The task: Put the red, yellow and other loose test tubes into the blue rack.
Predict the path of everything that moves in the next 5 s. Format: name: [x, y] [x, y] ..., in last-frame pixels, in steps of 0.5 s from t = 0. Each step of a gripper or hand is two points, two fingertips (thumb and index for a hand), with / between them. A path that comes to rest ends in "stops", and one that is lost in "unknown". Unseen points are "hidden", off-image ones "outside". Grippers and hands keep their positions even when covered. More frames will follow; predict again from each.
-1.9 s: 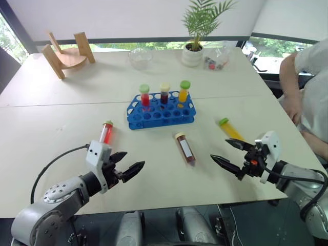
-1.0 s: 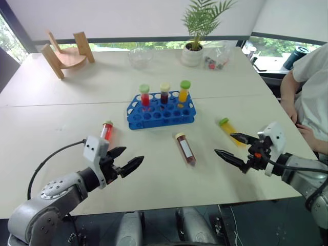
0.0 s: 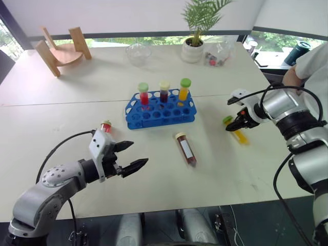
yellow test tube with green cap: [236, 131] [205, 92] [192, 93] [187, 95] [187, 99] [187, 104] [186, 106] stops
brown test tube with cream cap: [186, 149] [186, 149] [184, 149] [183, 149] [183, 149] [183, 149] [183, 149] [183, 149] [179, 141] [171, 124] [162, 106]
left gripper: [134, 142]/[149, 159] [130, 136]/[145, 152] [128, 131]/[144, 147] [129, 132]/[143, 148] [129, 132]/[144, 148] [130, 132]/[145, 148] [134, 132]/[149, 149] [139, 132]/[153, 149] [137, 132]/[151, 150] [128, 130]/[142, 147] [119, 127]/[133, 144]
right gripper: [231, 122]/[225, 130] [205, 81]/[197, 86] [198, 83]/[186, 86] [194, 85]/[182, 88] [193, 89]/[180, 93] [192, 93]/[178, 99] [188, 109]/[176, 118] [185, 130]/[176, 138] [178, 133]/[171, 138] [172, 114]/[163, 118] [167, 95]/[154, 98]
hand on the left: outside outside [302, 122]/[298, 126] [299, 122]/[297, 126] [298, 121]/[297, 126] stops

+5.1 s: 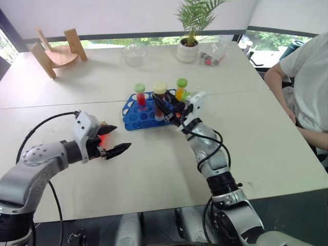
yellow test tube with green cap: [186, 106] [186, 106] [186, 106] [186, 106] [188, 106] [187, 106] [191, 106] [193, 107] stops
brown test tube with cream cap: [160, 102] [164, 96] [165, 99] [165, 103] [167, 108] [165, 109] [170, 109] [172, 109] stops
red test tube with green cap: [100, 139] [100, 139] [100, 139] [100, 139] [102, 138] [100, 139] [104, 137] [121, 100] [139, 96] [153, 101] [153, 106]
left gripper: [117, 127]/[132, 143] [118, 126]/[132, 143] [118, 126]/[133, 142] [117, 123]/[132, 140] [110, 112]/[127, 127] [106, 123]/[111, 129] [108, 130]/[111, 133] [119, 93]/[129, 96] [135, 88]/[146, 92] [149, 94]/[159, 99] [147, 100]/[159, 106]
right gripper: [166, 91]/[152, 94] [171, 85]/[158, 87] [172, 88]/[159, 91] [173, 94]/[160, 98] [182, 104]/[165, 116] [187, 108]/[184, 137] [188, 111]/[191, 145] [195, 111]/[194, 143] [197, 107]/[192, 139] stops

